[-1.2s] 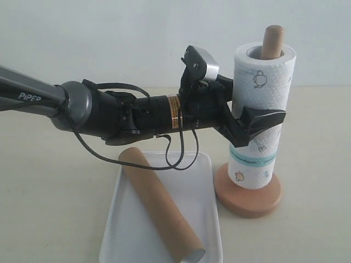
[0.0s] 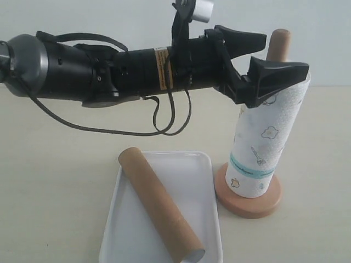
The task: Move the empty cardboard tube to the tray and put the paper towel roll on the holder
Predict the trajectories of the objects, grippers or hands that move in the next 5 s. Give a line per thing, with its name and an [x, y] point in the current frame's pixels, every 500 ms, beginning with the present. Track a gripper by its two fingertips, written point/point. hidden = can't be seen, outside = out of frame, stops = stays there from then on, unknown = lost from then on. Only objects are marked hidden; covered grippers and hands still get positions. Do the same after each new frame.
robot's left gripper: [271, 41]/[310, 70] [268, 34]/[310, 66] [256, 41]/[286, 58] [246, 115]/[246, 116] [245, 116]/[246, 118] [240, 61]/[240, 63] outside outside outside outside outside

